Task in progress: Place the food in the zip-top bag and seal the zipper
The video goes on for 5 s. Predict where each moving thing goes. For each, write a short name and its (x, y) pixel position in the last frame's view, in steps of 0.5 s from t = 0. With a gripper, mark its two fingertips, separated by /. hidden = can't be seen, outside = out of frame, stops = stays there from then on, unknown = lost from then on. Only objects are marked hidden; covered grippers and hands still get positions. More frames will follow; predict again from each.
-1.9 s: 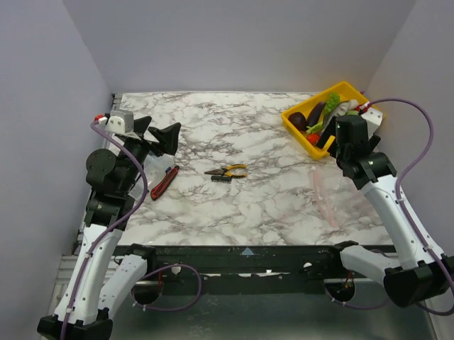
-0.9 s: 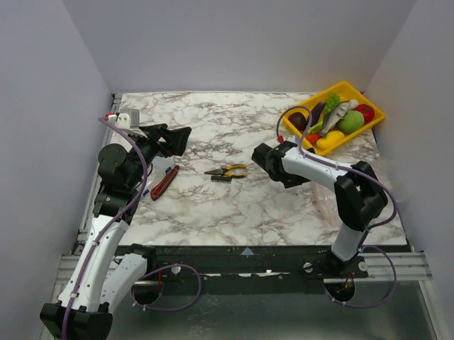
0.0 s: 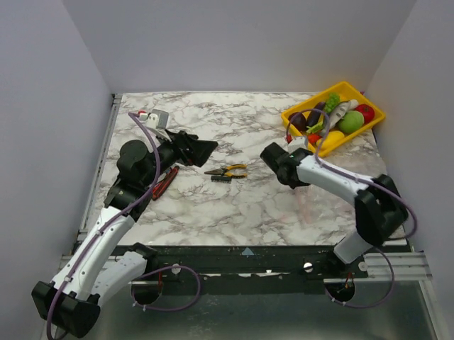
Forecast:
clear zip-top bag: (340, 190) (280, 178) (234, 147) (209, 144) (205, 147) (202, 147) (202, 147) (203, 147) (207, 149) (212, 152) (214, 155)
robot's left gripper: (197, 135)/(216, 141) (208, 137)/(226, 147) (193, 123)/(217, 138) (180, 122)/(205, 132) (190, 126)/(214, 137) (190, 126)/(207, 134) (193, 128)/(212, 137) (192, 130)/(204, 136) (201, 133)/(201, 133) (212, 142)/(212, 142) (218, 145)/(218, 145)
robot's right gripper: (311, 179)/(311, 179) (262, 168)/(262, 168) (234, 131)/(234, 131) (221, 141)/(221, 141) (221, 141)/(221, 141) (212, 143)/(212, 143) (213, 142)/(213, 142) (213, 142)/(213, 142) (215, 140)/(217, 140) (235, 133)/(257, 137) (301, 116)/(321, 127)

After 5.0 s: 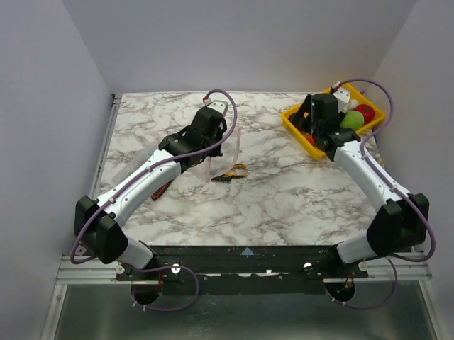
grey toy fish: (338, 115) hidden hidden hidden (336, 113) (336, 110) (307, 140) (260, 176) (251, 184) (250, 179) (240, 170)
robot's left gripper: (218, 145)/(218, 145) (221, 148)/(221, 148) (223, 149)/(223, 149) (223, 150)/(224, 150) (224, 151)/(225, 151) (225, 151)/(225, 151) (226, 151)/(226, 151) (226, 151)/(226, 151) (223, 149)/(223, 149) (223, 143)/(223, 143) (227, 145)/(227, 145)
robot's right gripper: (298, 116)/(319, 127) (324, 125)/(335, 135) (322, 118)/(331, 127) (322, 114)/(331, 125) (323, 121)/(326, 124) (330, 115)/(332, 117) (299, 151)/(301, 152) (256, 185)/(257, 186) (261, 184)/(263, 184) (257, 192)/(258, 192) (242, 176)/(244, 176)

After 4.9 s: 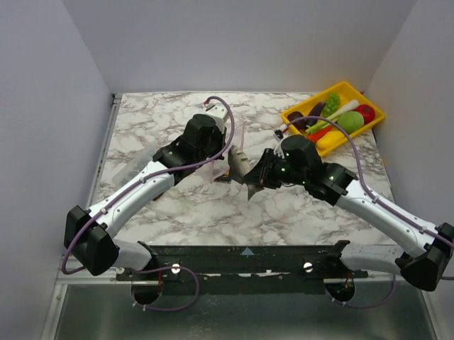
clear zip-top bag: (214, 152) (221, 151) (219, 151) (219, 152) (216, 154) (215, 156) (213, 158) (212, 160) (212, 161) stops
grey toy fish: (243, 171) (228, 162) (224, 156) (220, 155) (216, 159) (214, 161) hidden hidden hidden (214, 168) (214, 168)
robot's right gripper: (244, 179)/(245, 180) (230, 167)/(232, 168) (229, 152)/(231, 153) (225, 151)/(227, 152) (218, 156)/(221, 157) (217, 163)/(217, 163) (213, 173)/(214, 173) (211, 172)/(212, 172) (210, 178)/(215, 182) (219, 174)/(231, 178) (256, 144)/(273, 147)

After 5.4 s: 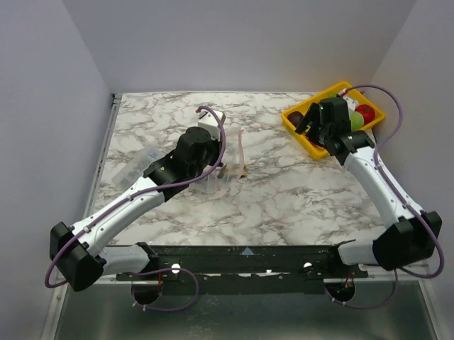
orange-red toy carrot: (319, 135) (319, 135) (319, 135) (319, 135) (322, 133) (311, 139) (274, 162) (247, 177) (236, 174) (223, 167) (216, 168)
robot's right gripper: (300, 127)/(320, 139) (303, 126)/(319, 139) (307, 133)/(320, 145) (309, 135)/(316, 143) (318, 135)/(323, 139) (307, 145)/(312, 149) (267, 177)/(271, 179) (253, 189)/(257, 190) (239, 183)/(245, 184) (227, 173)/(232, 174) (223, 166)/(236, 169)

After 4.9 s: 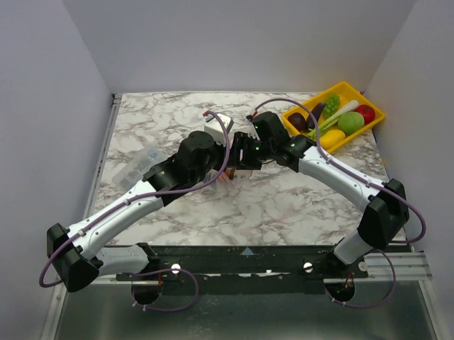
green and white celery stalk: (334, 118) (334, 118) (334, 118) (334, 118) (333, 119) (332, 120) (332, 123) (328, 118) (322, 125) (290, 166) (291, 190)
robot's right gripper: (223, 166)/(236, 168) (231, 165)/(244, 167) (270, 148)/(284, 151) (309, 143)/(322, 150) (316, 134)/(328, 143) (317, 120)/(327, 129) (321, 130)/(326, 135) (326, 119)/(328, 121) (315, 128)/(317, 131) (283, 171)/(286, 172) (289, 199)/(291, 199)

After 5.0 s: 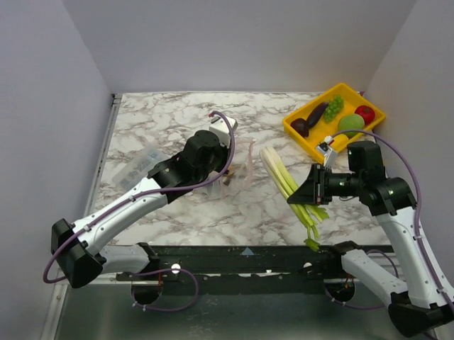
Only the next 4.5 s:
green and white celery stalk: (292, 191) (280, 197) (258, 184) (234, 173) (225, 168) (220, 171) (218, 168) (218, 167) (219, 168) (218, 171)
robot's left gripper: (233, 154)/(233, 154) (233, 155)/(233, 155) (234, 155)/(234, 155) (236, 155)/(236, 155) (235, 156)/(235, 156) (236, 157)/(236, 157) (236, 157)/(236, 157) (234, 156)/(235, 156) (233, 154)/(233, 154) (227, 161)/(227, 161)
robot's right gripper: (289, 200)/(290, 200) (281, 207)/(282, 207) (251, 202)/(253, 202) (227, 172)/(230, 173) (220, 174)/(231, 177) (226, 186)/(228, 187) (224, 175)/(224, 175) (223, 175)/(231, 176) (233, 172)/(246, 173) (240, 171)/(253, 172)

